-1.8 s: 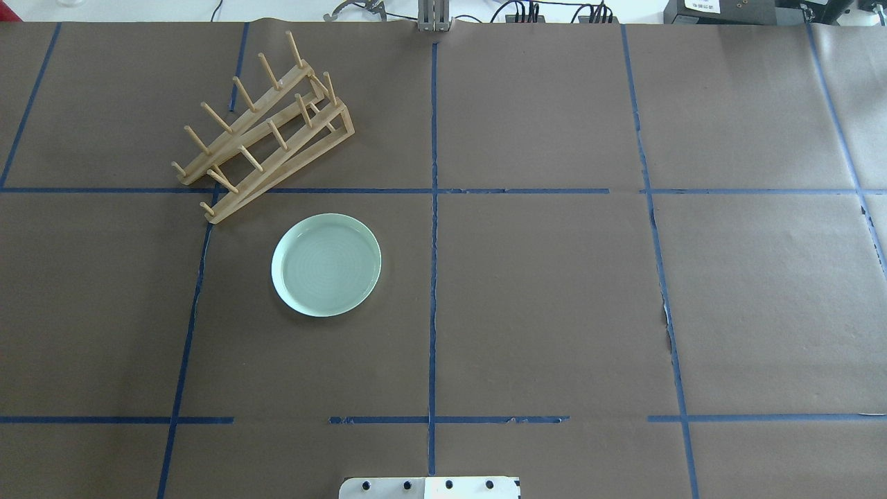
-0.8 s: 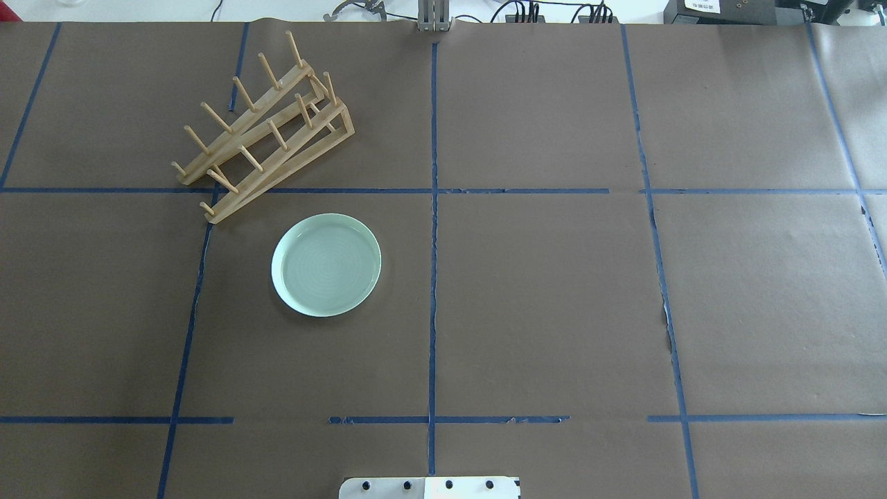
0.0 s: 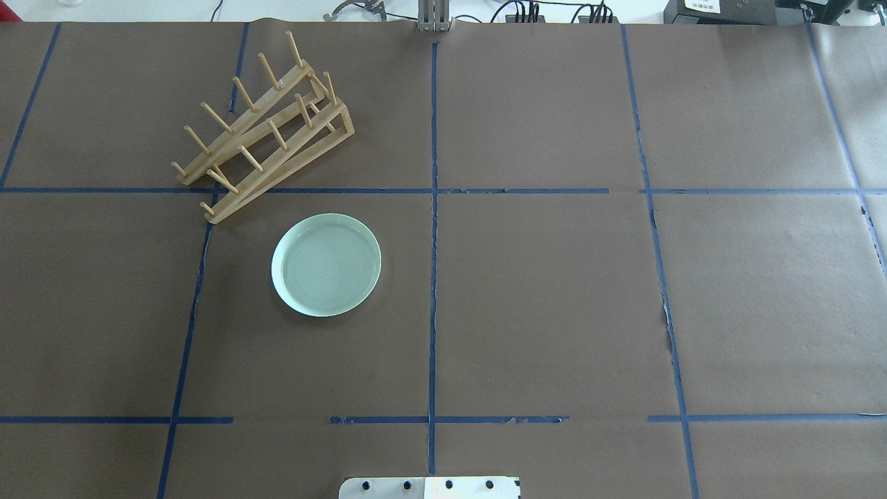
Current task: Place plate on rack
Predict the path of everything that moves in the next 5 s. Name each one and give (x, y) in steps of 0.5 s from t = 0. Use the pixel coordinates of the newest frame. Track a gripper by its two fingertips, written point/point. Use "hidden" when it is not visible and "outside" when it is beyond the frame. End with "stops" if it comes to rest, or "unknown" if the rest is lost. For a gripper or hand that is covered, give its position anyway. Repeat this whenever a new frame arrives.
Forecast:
pale green plate: (326, 265) (326, 265) (326, 265) (326, 265) (326, 265) (326, 265) (326, 265) (324, 262) (326, 256) (338, 177) (326, 81)
robot's left gripper: outside outside (136, 198)/(192, 178) (277, 244)/(335, 226) (336, 279)/(387, 268) (344, 263)/(391, 257) (354, 257)/(388, 253) (358, 256)/(385, 253) (377, 246)/(379, 245) (389, 141)/(391, 140) outside

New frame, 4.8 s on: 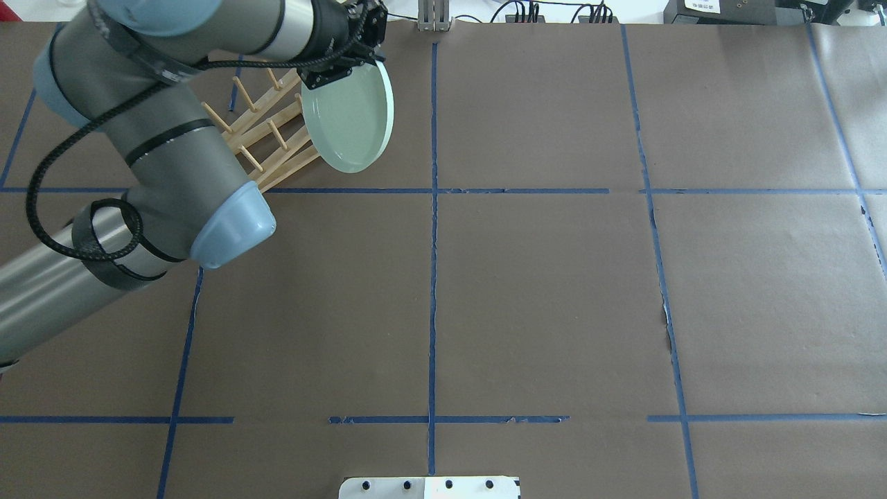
pale green plate: (346, 112) (304, 47) (274, 4) (272, 8) (282, 29) (292, 52) (295, 60) stops
robot's left gripper: (376, 58)/(377, 57) outside outside outside outside (296, 6)/(297, 4) (300, 20)/(300, 19) (304, 28)/(305, 27) (299, 32)/(306, 16) (207, 36)/outside (48, 107)/(86, 90)

